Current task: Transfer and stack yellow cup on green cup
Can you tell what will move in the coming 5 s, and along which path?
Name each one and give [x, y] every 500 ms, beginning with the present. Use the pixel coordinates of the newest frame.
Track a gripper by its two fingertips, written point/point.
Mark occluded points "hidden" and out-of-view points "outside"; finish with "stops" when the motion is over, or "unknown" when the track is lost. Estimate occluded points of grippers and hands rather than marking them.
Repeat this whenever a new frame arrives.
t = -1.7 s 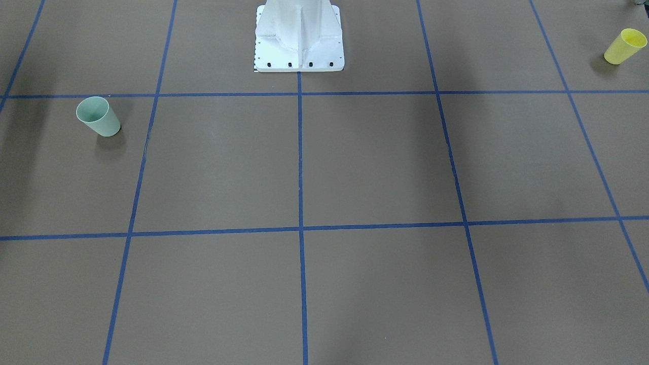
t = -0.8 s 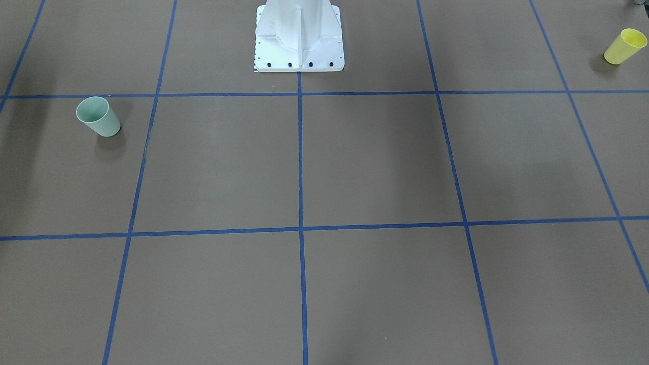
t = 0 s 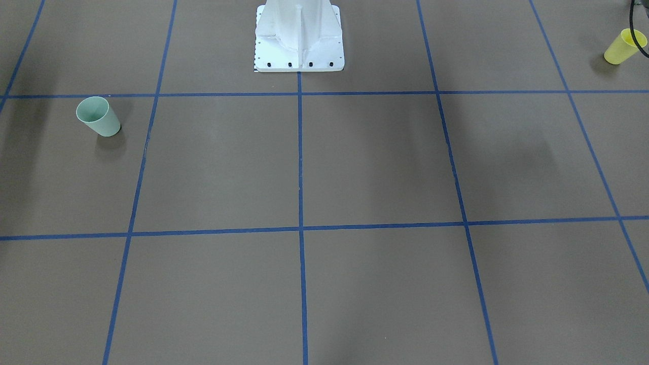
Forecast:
robot's left gripper: outside outside/[642, 55] [632, 27]/[637, 58] [597, 48]/[606, 75] [597, 46]/[610, 71] [597, 44]/[613, 67] [601, 46]/[616, 69] [606, 46]/[622, 69] [606, 45]/[621, 68] [601, 43]/[617, 65] [600, 41]/[616, 63]

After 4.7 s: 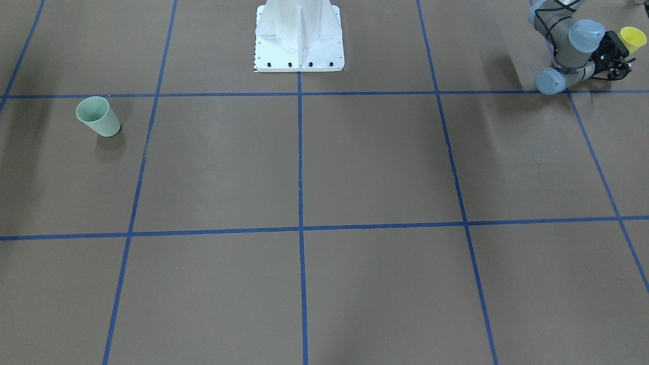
yellow cup: [625, 45] [626, 44] [627, 44] [628, 43] [629, 42] [632, 41] [637, 39] hidden hidden hidden hidden
robot's left gripper: [600, 42]/[615, 64] [602, 40]/[618, 62] [606, 37]/[622, 59] [606, 36]/[622, 58] [607, 36]/[623, 57] [608, 35]/[625, 55] [616, 34]/[628, 49] [629, 21]/[641, 37] [642, 8]/outside outside outside

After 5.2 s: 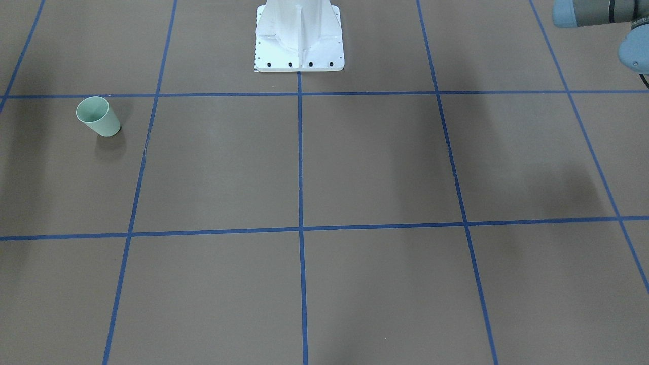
yellow cup: hidden [648, 172] [609, 175] [546, 180] [485, 180] [440, 152] [393, 139] [346, 126] [311, 106] [284, 88] [282, 88]
robot's left gripper: outside outside [645, 204]/[626, 225] [561, 221]/[533, 224] [489, 193]/[463, 179] [418, 159]/[399, 137] [366, 151]/[350, 127] [327, 137]/[311, 113] [295, 116]/[279, 91] [282, 105]/[267, 80] [270, 97]/[257, 70]
robot's right gripper: outside outside outside outside outside outside [75, 155]/[37, 165] [164, 156]/[125, 166] [231, 134]/[194, 150] [262, 116]/[228, 130] [268, 105]/[234, 117]

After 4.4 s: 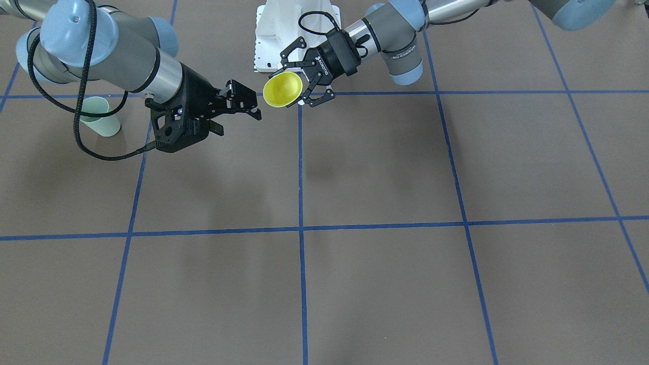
yellow cup: [285, 88] [282, 88] [279, 87] [277, 87] [275, 87] [274, 86] stops
robot's left gripper: [283, 106]/[268, 81] [272, 97]/[259, 71] [271, 100]/[258, 74] [274, 106]/[262, 80] [273, 105]/[261, 78] [270, 105]/[258, 78] [265, 105]/[253, 78] stops
robot's right gripper: [260, 118]/[225, 132] [267, 106]/[233, 119] [269, 93]/[237, 104] [267, 89]/[237, 99] [267, 92]/[240, 101] [267, 94]/[244, 101] [265, 94]/[248, 100] [262, 96]/[249, 100] [257, 97]/[248, 100] stops

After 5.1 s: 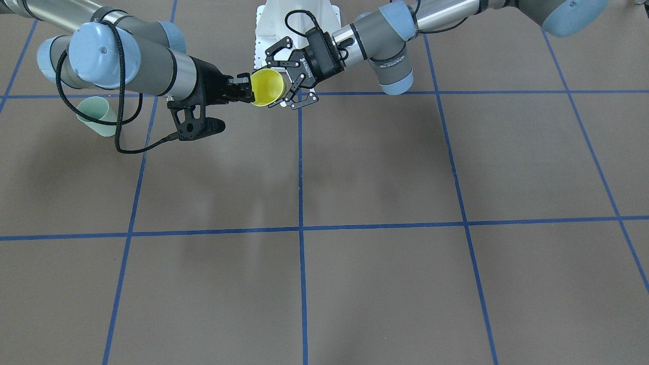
yellow cup: [270, 87] [270, 92] [243, 109] [213, 128] [176, 135] [127, 124] [78, 113] [66, 104] [75, 96] [79, 94] [81, 96]
robot's left gripper: [265, 105]/[251, 78] [270, 109]/[252, 72] [271, 111]/[253, 73] [314, 145]/[291, 112] [384, 173]/[350, 151] [445, 172]/[405, 159] [495, 173]/[455, 161] [515, 172]/[474, 160] stops
robot's right gripper: [253, 98]/[252, 99] [253, 99]/[251, 100] [238, 118]/[236, 118] [207, 144]/[205, 144] [148, 145]/[146, 146] [75, 133]/[73, 134] [39, 116]/[37, 117] [47, 103]/[45, 103] [55, 96]/[53, 97] [58, 99]/[56, 100] [61, 101]/[59, 101]

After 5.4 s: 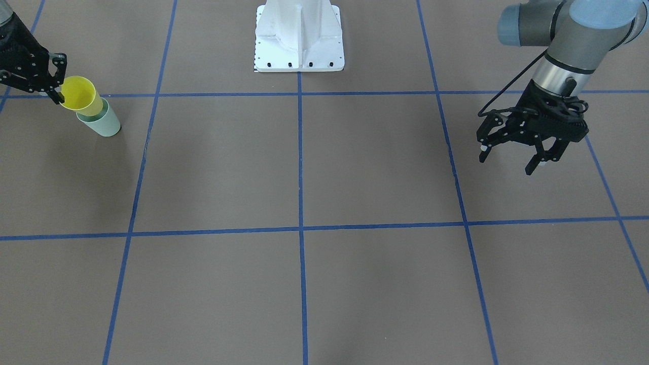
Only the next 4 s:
yellow cup: [83, 97] [85, 102] [88, 106] [90, 109] stops
robot's left gripper: [517, 174]/[477, 162] [517, 174]/[477, 162] [518, 174]/[477, 162] [529, 176]/[487, 166] [628, 179]/[578, 171] outside outside outside outside
robot's right gripper: [63, 102]/[61, 102] [64, 106]/[62, 106] [70, 105]/[56, 109] [78, 98]/[37, 109] [63, 115]/[21, 123] [24, 138]/outside outside outside outside

